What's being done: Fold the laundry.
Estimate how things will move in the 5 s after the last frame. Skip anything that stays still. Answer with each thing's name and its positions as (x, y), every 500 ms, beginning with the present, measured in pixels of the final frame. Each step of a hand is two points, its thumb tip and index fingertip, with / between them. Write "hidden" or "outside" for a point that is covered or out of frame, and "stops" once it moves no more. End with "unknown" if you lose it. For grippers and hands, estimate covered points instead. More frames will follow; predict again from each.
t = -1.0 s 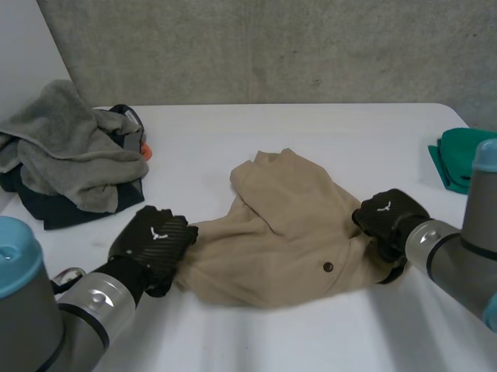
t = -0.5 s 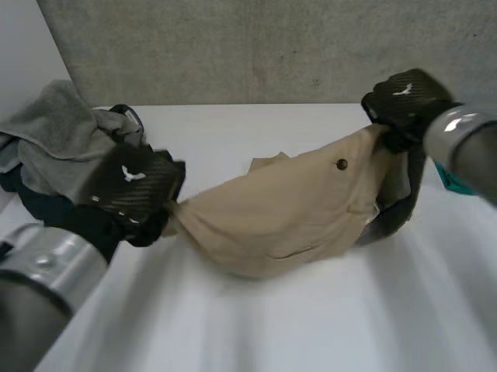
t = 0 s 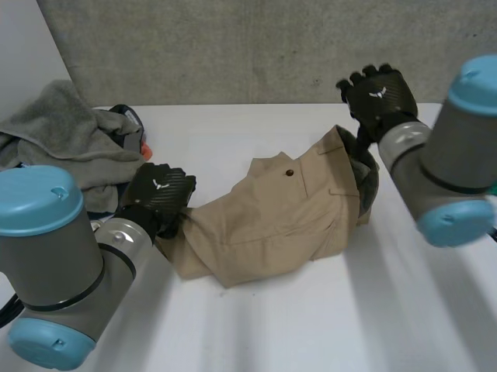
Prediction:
tan shorts: (276, 213) (268, 215) (246, 70) (261, 80) (271, 153) (252, 81) (221, 170) (229, 211) (228, 210) stops
left black-gloved robot hand: (179, 222)/(189, 198) (179, 226)/(192, 208) (149, 72)/(149, 60) (162, 99)/(165, 76) (168, 159)/(175, 139) outside (121, 16)/(122, 2) (136, 115)/(137, 37) (153, 185)/(160, 127) (171, 254)/(182, 217) (181, 296)/(196, 271)
right black-gloved robot hand: (358, 151)/(341, 84) (327, 216)/(315, 191) (338, 68)/(332, 56) (327, 92)/(319, 66) (329, 165)/(317, 143) outside (346, 43)/(337, 16) (332, 122)/(318, 51) (332, 155)/(318, 106) (332, 189)/(318, 160) (332, 209)/(318, 193)

